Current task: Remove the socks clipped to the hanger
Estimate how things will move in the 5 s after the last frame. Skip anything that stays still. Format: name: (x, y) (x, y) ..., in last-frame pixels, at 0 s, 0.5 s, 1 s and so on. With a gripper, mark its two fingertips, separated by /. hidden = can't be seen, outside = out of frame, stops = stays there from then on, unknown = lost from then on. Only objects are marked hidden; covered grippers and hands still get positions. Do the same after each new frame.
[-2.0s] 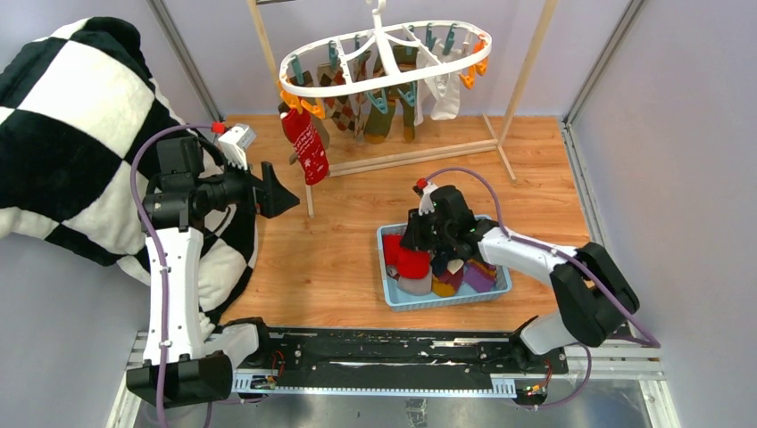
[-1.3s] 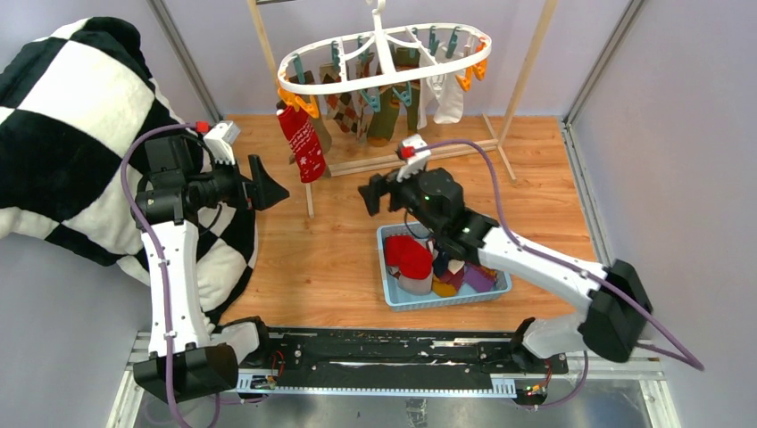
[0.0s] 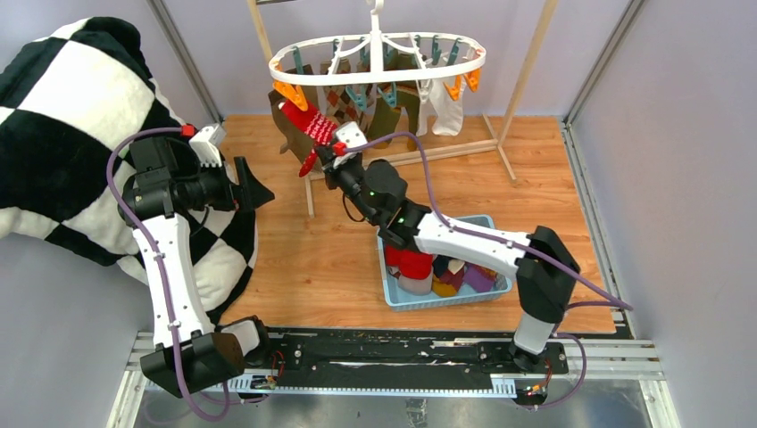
red snowflake sock: (312, 132) (311, 158) (321, 178) (323, 179) (313, 179) (319, 187) (327, 189) (328, 178) (326, 184) stops
tan sock: (300, 136) (304, 135) (312, 149) (316, 155) stops
tan sock with dark cuff: (292, 129) (296, 131) (304, 142) stops
left gripper: (274, 195)/(265, 187) (290, 203)/(280, 195) (316, 224)/(305, 204) (322, 233)/(315, 208) (318, 226)/(313, 212) (317, 226)/(315, 220) (319, 233)/(315, 222) (324, 226)/(311, 198) (323, 210)/(315, 194) (322, 209)/(319, 204) (322, 211)/(319, 206)
right gripper: (316, 149)/(322, 148) (317, 178)/(319, 182) (329, 198)/(332, 201) (326, 203)/(328, 207) (310, 206)/(313, 211) (313, 195)/(316, 199) (319, 180)/(321, 184) (321, 175)/(323, 178) (317, 177)/(320, 181) (313, 157)/(315, 161) (313, 127)/(315, 132)

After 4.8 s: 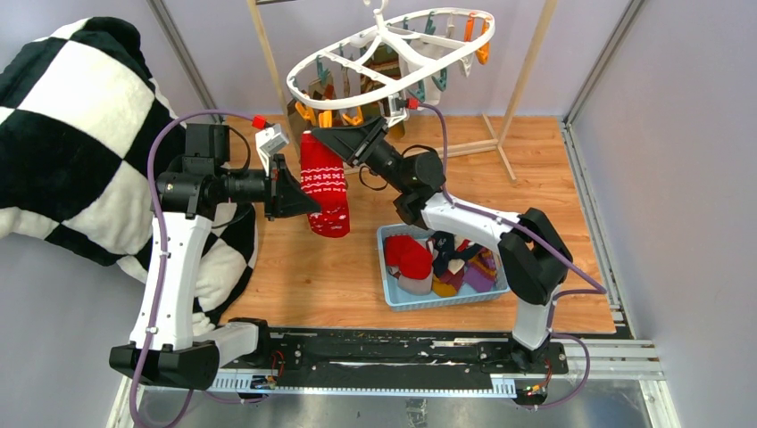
red snowflake sock: (324, 184) (324, 185) (324, 187) (324, 217) (324, 225) (323, 225) (352, 221) (415, 256) (430, 262) stops
tan sock: (318, 154) (318, 154) (324, 155) (323, 153) (321, 152) (322, 151) (316, 151) (318, 146) (316, 144) (313, 142) (311, 139)
left gripper: (322, 210)/(319, 206) (322, 211)/(319, 207) (322, 213)/(319, 209) (321, 223)/(318, 218) (321, 225)/(318, 220) (321, 224)/(318, 219) (323, 233)/(311, 208) (315, 227)/(297, 192) (304, 220)/(289, 188) (292, 214)/(280, 188) (281, 207)/(270, 189)
right gripper: (311, 130)/(313, 135) (316, 121)/(317, 126) (320, 116)/(320, 120) (328, 130)/(327, 136) (332, 171)/(331, 184) (330, 211)/(330, 221) (359, 208)/(361, 212) (422, 239)/(426, 244) (414, 226)/(424, 246) (378, 208)/(387, 231) (341, 191)/(349, 216)

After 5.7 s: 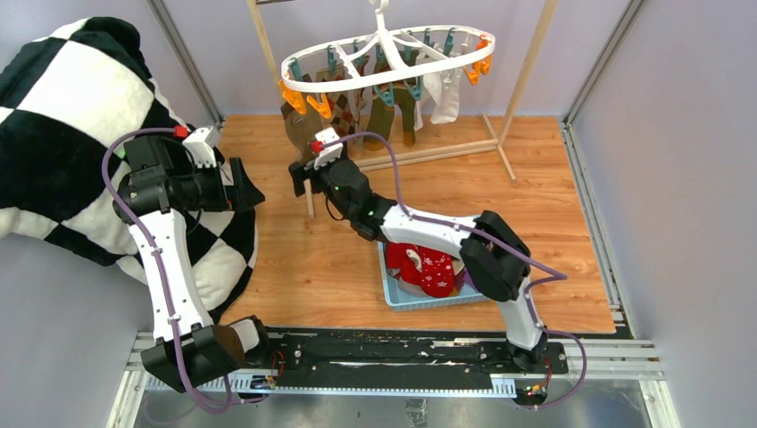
tan sock: (307, 136) (318, 162) (330, 189) (330, 196) (327, 198) (323, 200) stops
tan sock with dark cuff: (298, 134) (303, 134) (309, 135) (310, 136) (310, 139) stops
left gripper: (265, 199)/(257, 189) (279, 203)/(270, 193) (294, 207)/(284, 198) (302, 211)/(294, 202) (309, 215)/(302, 207) (315, 220)/(310, 212) (322, 224)/(319, 217) stops
right gripper: (291, 167)/(298, 195) (308, 173)/(313, 191) (329, 183)/(332, 190) (332, 180)/(339, 181) (330, 172)/(343, 171) (327, 165)/(347, 160) (325, 158)/(350, 150) (323, 154)/(351, 144) (321, 153)/(349, 143) stops

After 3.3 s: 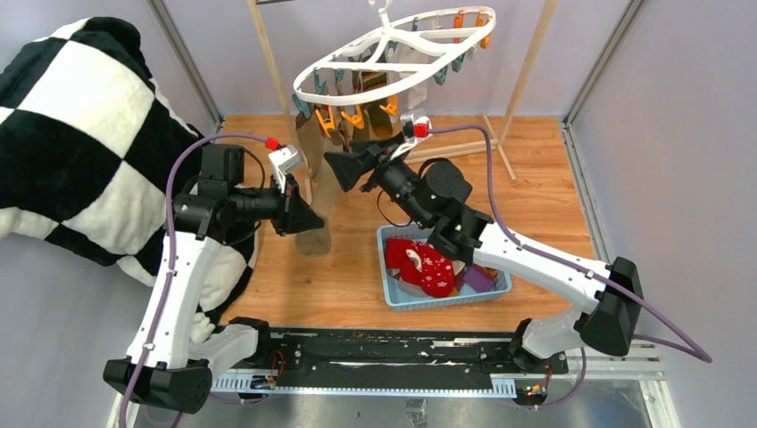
right gripper: (324, 154)/(352, 144) (322, 153)/(350, 143) (320, 153)/(348, 142) (318, 153)/(346, 141) (316, 152)/(343, 140) (314, 152)/(341, 139) (312, 151)/(339, 137) (305, 137)/(331, 129) (300, 119)/(324, 117) (306, 107)/(324, 108) (318, 114)/(339, 110)

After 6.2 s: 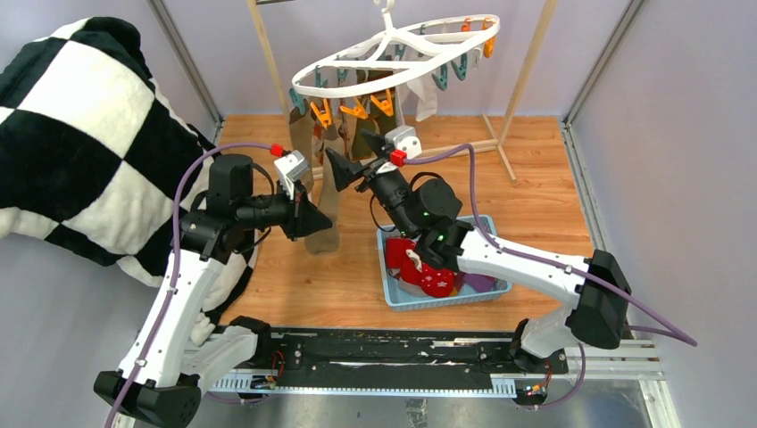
tan sock: (325, 197) (327, 197) (328, 198) (329, 203) (330, 206) (328, 216) (323, 235) (325, 236) (329, 238) (347, 231) (417, 225)
tan sock with dark cuff: (304, 142) (305, 140) (307, 139) (308, 141) (307, 142) (306, 144) (313, 150) (321, 154) (307, 147) (306, 143) (297, 132)
left gripper: (334, 226)/(330, 220) (336, 221)/(332, 216) (337, 221)/(334, 217) (338, 228)/(334, 224) (338, 233)/(335, 228) (337, 233)/(334, 228) (335, 233)/(333, 228) (333, 235)/(330, 230) (331, 241)/(327, 233) (334, 254)/(322, 222) (326, 239)/(310, 209)
right gripper: (325, 149)/(362, 132) (311, 140)/(342, 127) (302, 131)/(330, 120) (304, 121)/(332, 113) (310, 110)/(332, 107) (314, 111)/(337, 106) (320, 149)/(353, 129) (340, 207)/(357, 179) (331, 237)/(332, 217) (345, 223)/(348, 218) (414, 213)/(419, 211)

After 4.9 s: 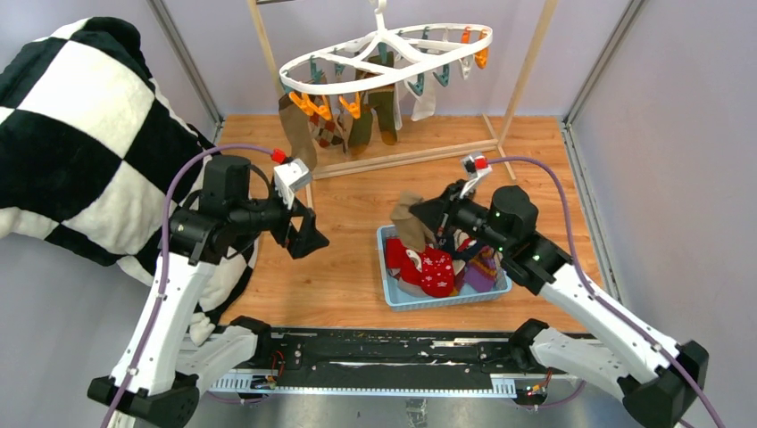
tan sock: (412, 221) (460, 254) (465, 262) stops
tan sock with dark cuff: (297, 132) (300, 130) (300, 130) (300, 130) (300, 130) (298, 128) (294, 124) (306, 144) (326, 177) (335, 197) (329, 204)
left gripper: (329, 244)/(313, 214) (305, 206)/(286, 171) (292, 199)/(275, 166) (286, 195)/(266, 162) (264, 182)/(252, 172) (265, 183)/(253, 174) (266, 186)/(254, 176) (274, 191)/(262, 182) (299, 206)/(286, 196) (325, 231)/(318, 210) (335, 240)/(326, 214)
right gripper: (408, 208)/(412, 206) (457, 248)/(477, 249) (436, 245)/(451, 252) (426, 224)/(438, 241) (318, 193)/(331, 217) (286, 162)/(297, 184) (290, 143)/(296, 152) (308, 153)/(311, 157) (327, 189)/(330, 192) (331, 216)/(332, 220) (327, 219)/(329, 223)

